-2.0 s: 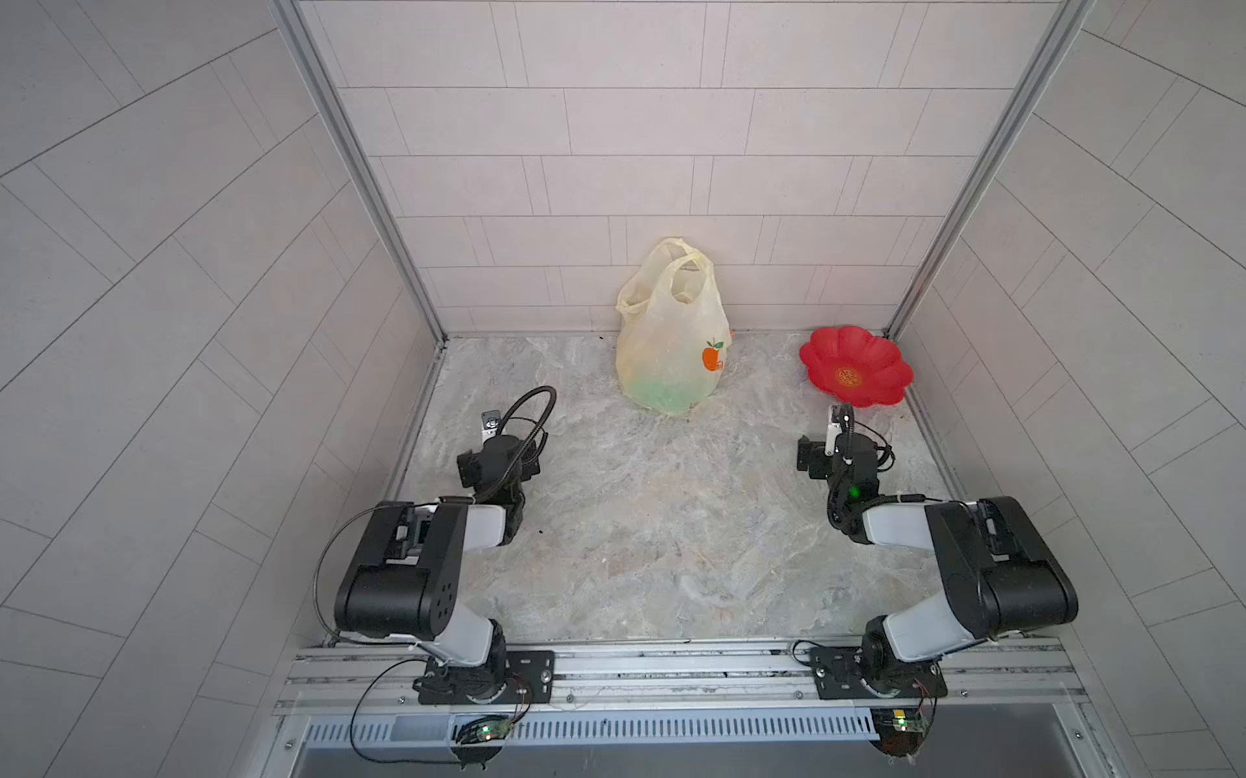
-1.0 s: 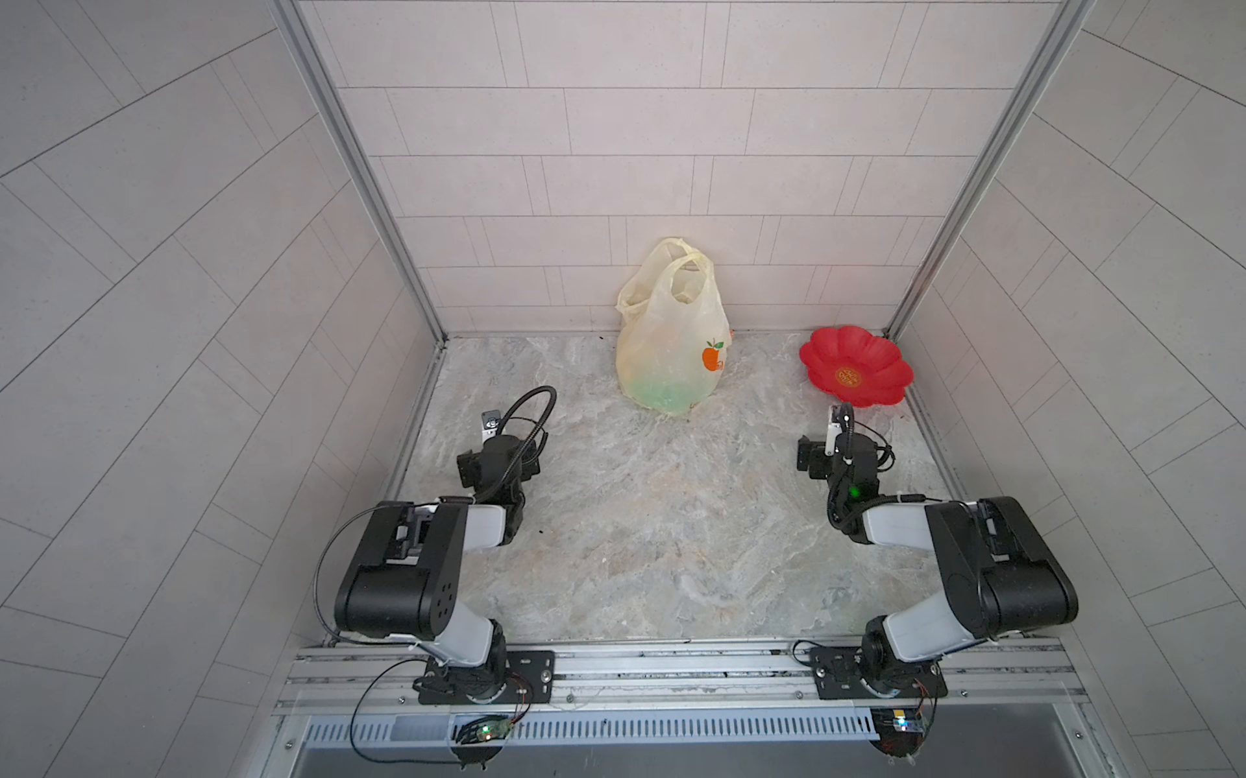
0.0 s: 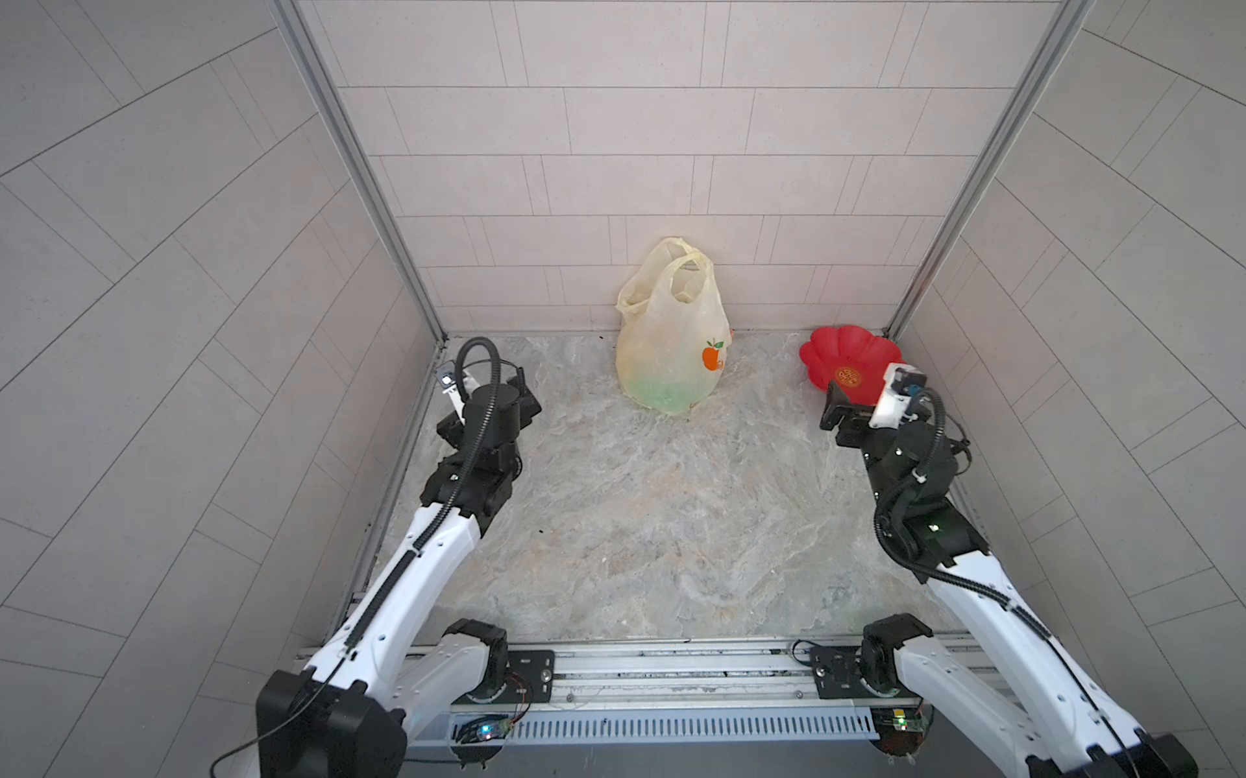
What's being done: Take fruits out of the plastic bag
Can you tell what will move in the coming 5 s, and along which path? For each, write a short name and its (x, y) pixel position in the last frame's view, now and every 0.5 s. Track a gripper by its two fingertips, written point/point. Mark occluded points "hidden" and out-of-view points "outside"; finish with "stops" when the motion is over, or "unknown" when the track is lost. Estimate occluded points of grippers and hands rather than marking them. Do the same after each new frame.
pale yellow plastic bag: (672, 335) (672, 335) (672, 335) (672, 335) (672, 335) (670, 333) (666, 354) (649, 403) (639, 416) (642, 414) (673, 416)
orange fruit: hidden hidden hidden hidden hidden hidden hidden (644, 416) (643, 418) (652, 413) (674, 420)
red fruit: hidden hidden hidden hidden hidden hidden hidden (650, 389) (650, 393) (654, 393) (674, 402)
left gripper: (498, 383)/(530, 387) (603, 367)/(628, 382) (693, 354)/(714, 368) (702, 343)/(722, 353) (705, 346)/(713, 350) (689, 356)/(695, 360) (647, 407)/(652, 410) (599, 465)/(605, 469) (588, 485)/(594, 489) (592, 483)/(597, 487) (615, 441)/(621, 444)
right gripper: (825, 405)/(837, 385) (849, 433)/(859, 401) (834, 459)/(836, 420) (822, 470)/(819, 431) (823, 474)/(818, 435) (819, 474)/(815, 438) (807, 469)/(801, 434) (764, 451)/(755, 415) (698, 404)/(690, 380) (695, 379)/(693, 366) (741, 370)/(740, 362)

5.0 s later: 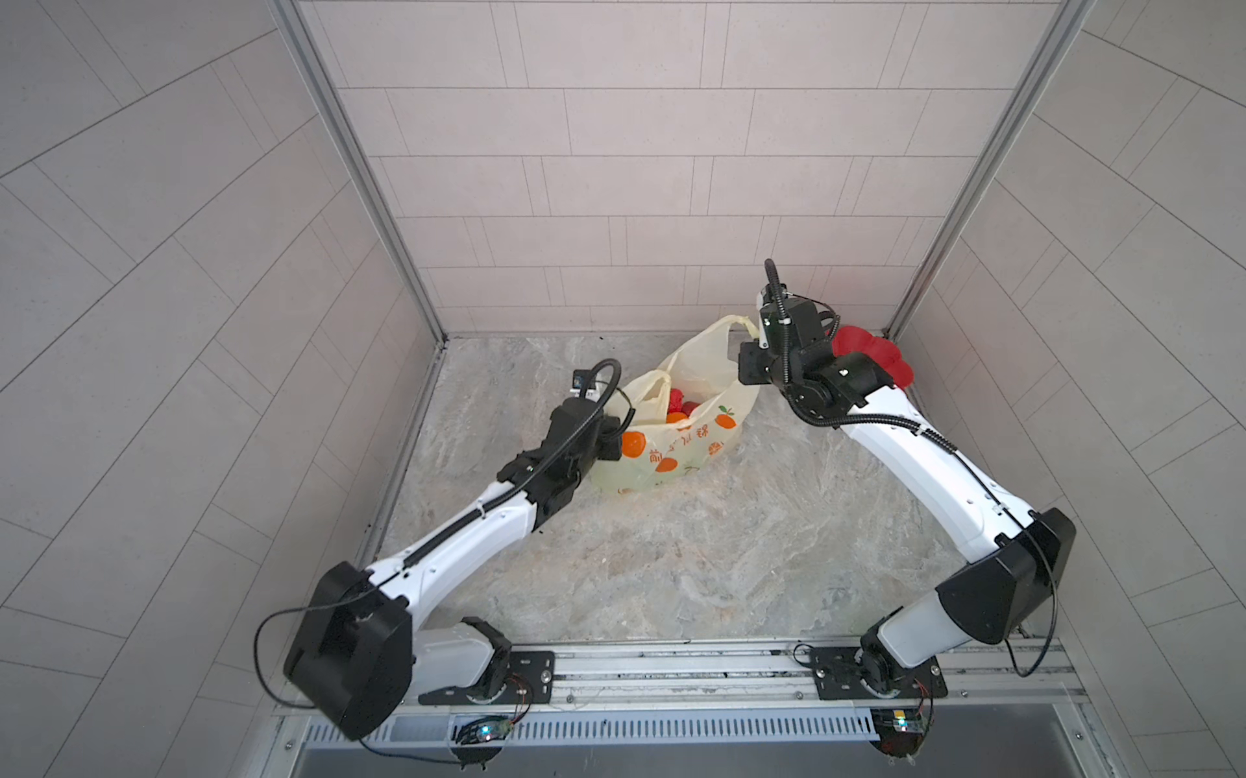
pale yellow plastic bag: (676, 416) (684, 428) (686, 437) (685, 443) (685, 449) (685, 452) (684, 456) (681, 457) stops
orange fruit: (676, 420) (681, 430) (683, 436) (685, 439) stops
red fruit: (676, 403) (687, 411) (692, 417) (694, 423) (696, 430) (697, 432) (695, 433) (694, 431) (693, 428) hidden hidden
left gripper: (617, 438)/(623, 442) (607, 445)/(613, 449) (606, 456)/(616, 463) (614, 454)/(628, 462) (624, 443)/(642, 451) (632, 451)/(651, 458) (646, 445)/(655, 450) (626, 452)/(632, 455) (590, 465)/(596, 469) (598, 476)/(606, 481) (625, 475)/(637, 483)
right gripper: (744, 370)/(744, 362) (761, 428)/(761, 420) (762, 459)/(762, 451) (761, 473)/(762, 465) (764, 484)/(766, 477) (763, 483)/(765, 475) (757, 488)/(759, 481) (755, 490)/(757, 482) stops

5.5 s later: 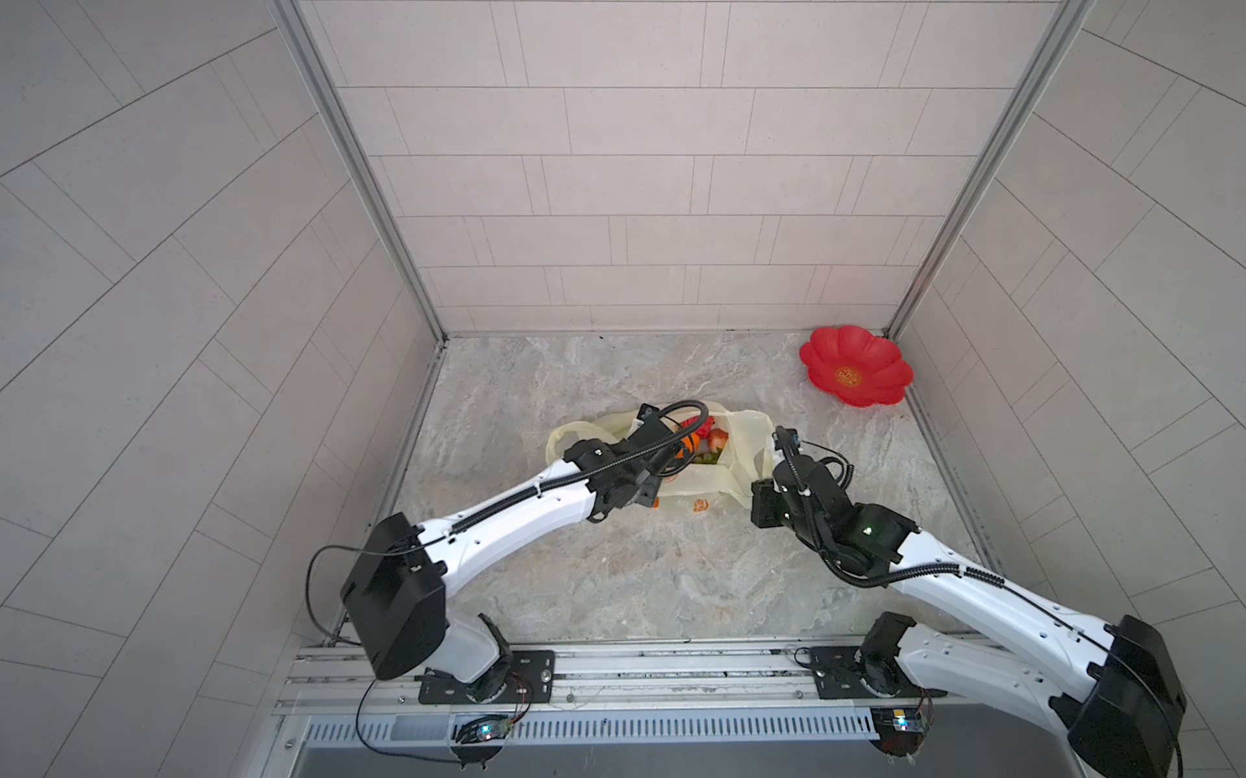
orange fruit: (685, 445) (683, 445) (683, 445) (682, 447) (673, 456) (666, 463) (668, 461) (668, 461) (668, 461) (666, 463) (664, 475)
red fruit: (697, 428) (699, 428) (698, 427) (691, 433) (680, 439) (672, 441) (673, 431) (674, 432) (674, 432) (674, 436) (681, 457)
left gripper: (650, 475)/(666, 484) (640, 456)/(656, 467) (646, 447)/(662, 457) (640, 441)/(651, 449) (618, 449)/(626, 454) (603, 454)/(609, 458) (619, 446)/(625, 450) (621, 445)/(627, 449) (621, 445)/(627, 449) (602, 438)/(607, 442) (597, 467)/(603, 471)
right gripper: (753, 496)/(755, 488) (755, 496)/(757, 489) (756, 498)/(758, 490) (759, 497)/(761, 490) (756, 494)/(758, 487) (753, 492)/(754, 482) (748, 489)/(747, 469) (691, 477)/(695, 457) (691, 461)/(699, 451) (695, 451)/(697, 443) (703, 475)/(705, 467)

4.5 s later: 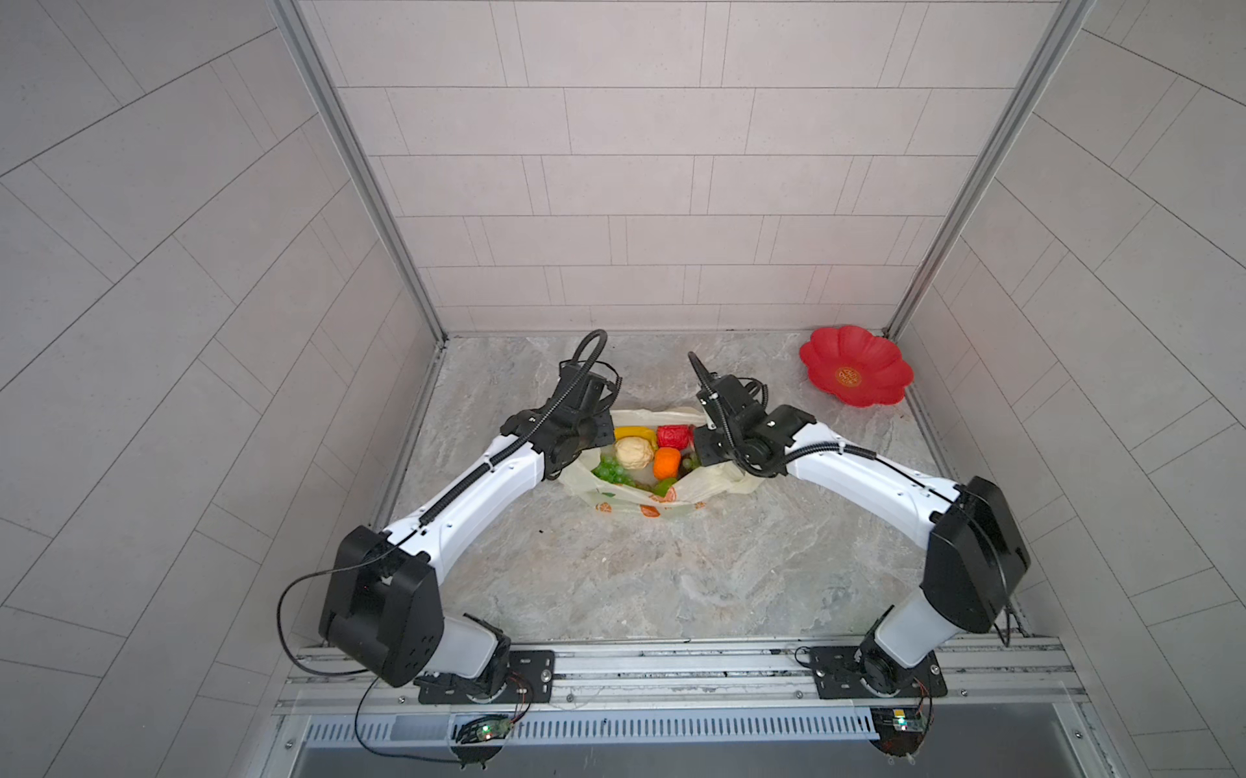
red fruit: (674, 436) (681, 457) (685, 470) (688, 461) (691, 453) hidden hidden (693, 461) (693, 459) hidden hidden
left gripper: (602, 438)/(607, 442) (597, 467)/(603, 471) (599, 484)/(605, 488) (585, 476)/(591, 480) (590, 480)/(596, 484) (611, 488)/(617, 492) (607, 486)/(613, 490) (597, 472)/(603, 476) (588, 475)/(593, 479) (587, 489)/(593, 493) (580, 500)/(586, 504)
right gripper: (695, 451)/(697, 443) (703, 475)/(705, 467) (710, 488)/(712, 481) (728, 462)/(729, 455) (724, 438)/(724, 432) (744, 453)/(742, 434) (695, 496)/(695, 477) (699, 521)/(701, 507) (703, 523)/(705, 514) (714, 519)/(716, 511) (732, 523)/(734, 515)

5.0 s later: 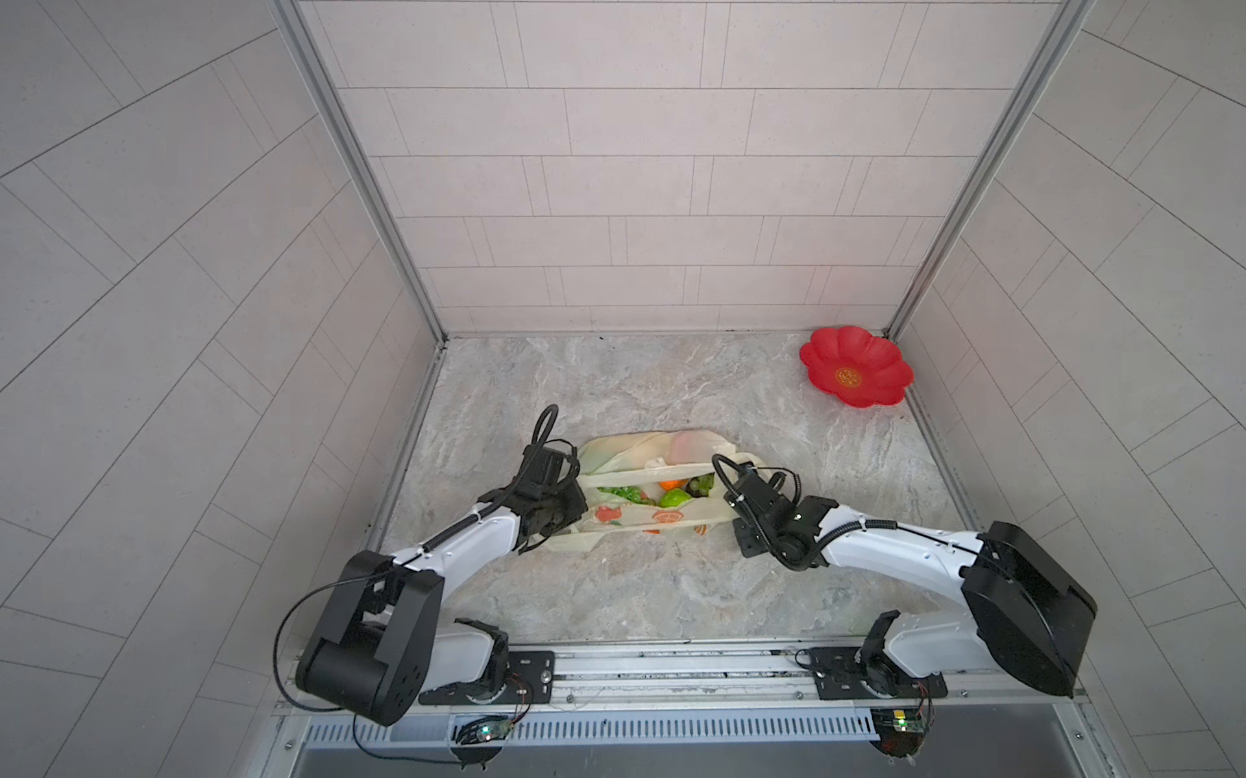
pale yellow plastic bag: (654, 482) (664, 475) (672, 475) (672, 476) (669, 474) (671, 472) (678, 469) (680, 471) (676, 475) (671, 474) (666, 469)
left gripper: (580, 500)/(586, 504) (600, 488)/(605, 492) (611, 490)/(617, 494) (618, 494)/(624, 498) (596, 492)/(602, 496) (594, 496)/(600, 500) (619, 491)/(625, 495) (623, 493)/(629, 497) (612, 480)/(618, 484) (602, 480)/(607, 484) (592, 490)/(598, 494)
right gripper: (732, 523)/(734, 515) (738, 519)/(738, 508) (750, 523)/(742, 500) (729, 484)/(726, 468) (735, 465)/(735, 456) (737, 461)/(736, 453) (723, 470)/(722, 452) (690, 510)/(690, 494) (695, 531)/(696, 520) (698, 527)/(699, 518) (700, 508)/(700, 497)

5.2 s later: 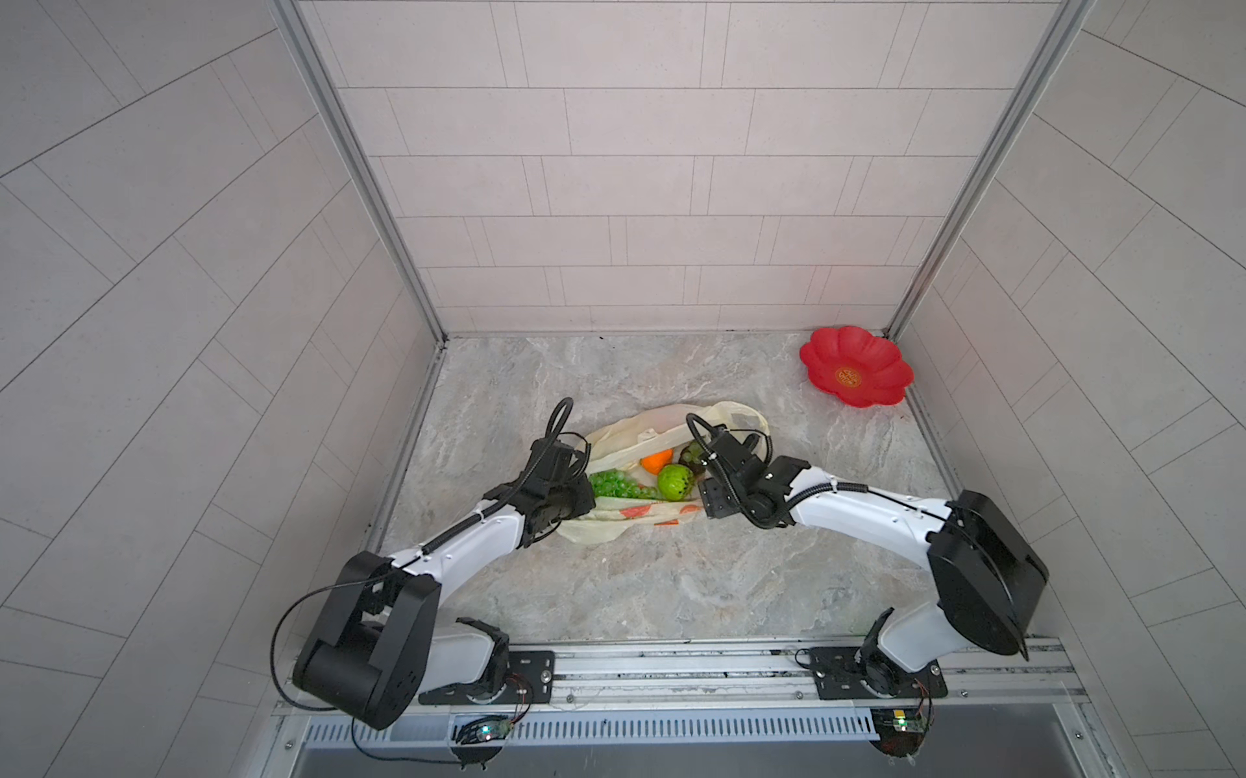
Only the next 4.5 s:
left gripper: (588, 494)/(594, 498) (592, 496)/(598, 500) (596, 498)/(602, 502) (600, 493)/(606, 497) (602, 491)/(607, 495) (610, 488)/(616, 492) (627, 482)/(633, 487) (642, 473)/(649, 480) (644, 464)/(651, 471) (633, 452)/(639, 458)
right gripper: (701, 500)/(701, 488) (672, 460)/(673, 447) (642, 420)/(644, 407) (667, 432)/(662, 413) (753, 435)/(752, 414) (777, 440)/(778, 417) (755, 457)/(753, 435) (731, 497)/(725, 474) (682, 537)/(673, 513) (646, 551)/(638, 531)

